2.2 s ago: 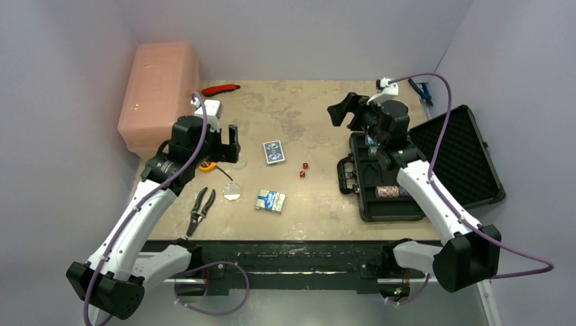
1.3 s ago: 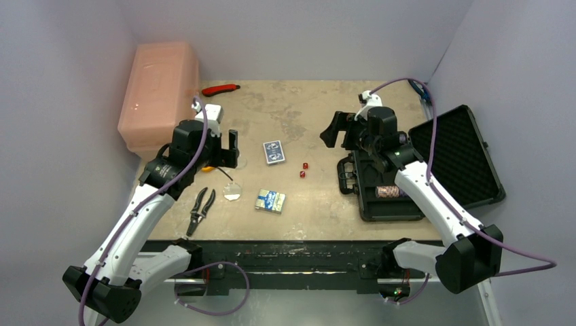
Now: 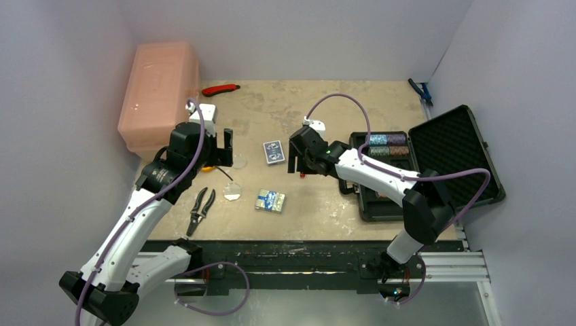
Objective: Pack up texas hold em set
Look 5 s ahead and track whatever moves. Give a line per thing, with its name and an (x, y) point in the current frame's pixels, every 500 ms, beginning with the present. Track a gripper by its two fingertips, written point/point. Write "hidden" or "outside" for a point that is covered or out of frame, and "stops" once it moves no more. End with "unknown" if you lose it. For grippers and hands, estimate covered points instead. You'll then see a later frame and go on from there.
robot's left gripper: (201, 145)/(231, 149) (201, 145)/(231, 149) (201, 146)/(231, 149) (201, 146)/(231, 149) (201, 146)/(231, 149) (195, 145)/(226, 147) (191, 160)/(220, 163) (181, 156)/(209, 152) (182, 156)/(209, 152) (187, 150)/(214, 149) (187, 149)/(214, 148)
robot's right gripper: (292, 167)/(312, 168) (290, 170)/(310, 170) (290, 175)/(308, 175) (289, 175)/(306, 175) (293, 175)/(305, 174) (298, 172)/(307, 172) (300, 171)/(307, 170) (301, 170)/(305, 170) (303, 164)/(307, 164) (329, 132)/(333, 133) (348, 120)/(353, 121)

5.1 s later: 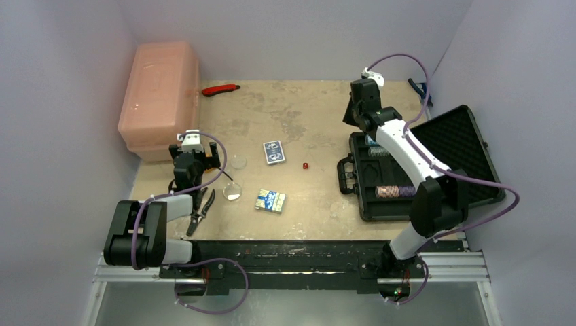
robot's left gripper: (187, 149)/(214, 148) (187, 149)/(214, 148) (187, 149)/(214, 148) (187, 149)/(214, 148) (187, 149)/(214, 148) (188, 149)/(214, 148) (188, 149)/(214, 148) (188, 149)/(214, 148) (190, 148)/(216, 148) (192, 124)/(219, 121) (203, 151)/(227, 142)
robot's right gripper: (348, 116)/(353, 117) (349, 111)/(354, 112) (354, 115)/(358, 117) (358, 132)/(363, 133) (362, 132)/(366, 133) (357, 132)/(370, 135) (351, 121)/(372, 128) (329, 126)/(354, 131) (313, 142)/(338, 144) stops

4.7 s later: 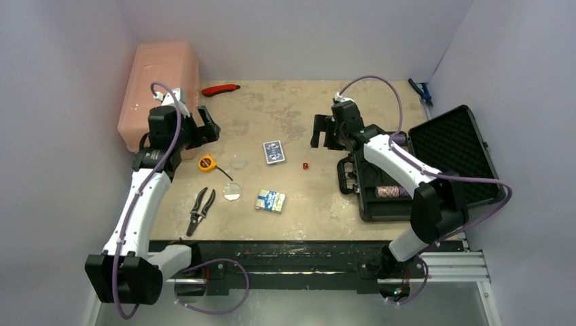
robot's left gripper: (193, 135)/(219, 128) (219, 155)/(243, 150) (238, 145)/(260, 143) (234, 136)/(257, 137) (227, 133)/(251, 135) (226, 134)/(249, 136) (226, 134)/(249, 136) (222, 133)/(245, 134) stops
robot's right gripper: (313, 142)/(337, 144) (314, 139)/(339, 142) (304, 151)/(327, 152) (298, 163)/(317, 163) (299, 162)/(313, 162) (300, 164)/(308, 164) (302, 165)/(306, 165) (302, 165)/(306, 165) (301, 152)/(306, 152) (326, 135)/(331, 136) (348, 139)/(352, 140)

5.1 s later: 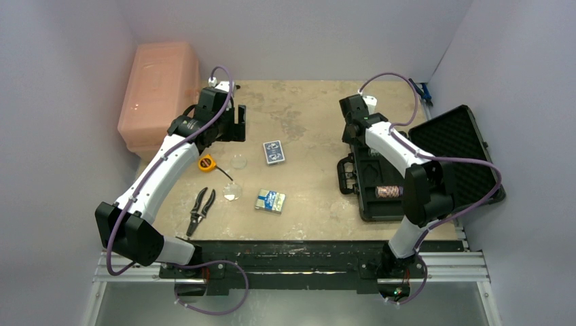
black poker case: (425, 167) (425, 167) (425, 167) (425, 167) (425, 167) (425, 167) (425, 167) (425, 167) (411, 162) (387, 153) (362, 143)
robot's right gripper: (351, 140)/(355, 142) (361, 146)/(365, 148) (364, 147)/(368, 148) (363, 148)/(369, 150) (358, 148)/(370, 152) (356, 153)/(374, 159) (352, 163)/(365, 166) (355, 166)/(357, 167) (350, 165)/(352, 164) (313, 155)/(315, 155) (294, 151)/(305, 149)

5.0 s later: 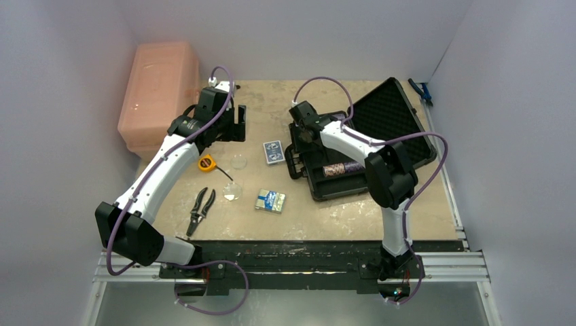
blue-backed card deck: (274, 152) (274, 152) (274, 152) (274, 152) (273, 153) (273, 153) (272, 154) (270, 148) (267, 138) (274, 134) (290, 131)
robot's left gripper: (219, 132)/(242, 133) (216, 130)/(240, 131) (209, 126)/(235, 127) (205, 124)/(232, 125) (201, 125)/(232, 126) stops
robot's right gripper: (295, 151)/(305, 149) (270, 143)/(292, 139) (261, 139)/(284, 136) (263, 147)/(285, 144) (264, 151)/(283, 148) (263, 154)/(281, 150) (264, 155)/(280, 151) (258, 149)/(275, 145) (255, 136)/(273, 132) (259, 127)/(277, 121) (280, 125)/(298, 120)

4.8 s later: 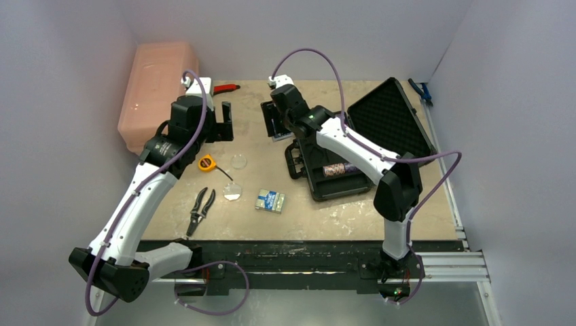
blue-backed card deck: (281, 131) (304, 132) (320, 142) (334, 141) (346, 141) (347, 144) stops
robot's left gripper: (197, 124)/(229, 125) (200, 124)/(232, 125) (202, 125)/(233, 126) (203, 125)/(234, 126) (206, 126)/(236, 127) stops
robot's right gripper: (270, 126)/(288, 121) (294, 127)/(312, 123) (310, 139)/(327, 135) (330, 138)/(347, 134) (339, 140)/(355, 135) (337, 143)/(354, 138) (337, 146)/(353, 142) (338, 147)/(354, 144) (338, 148)/(355, 144) (337, 148)/(355, 145) (337, 146)/(361, 143)

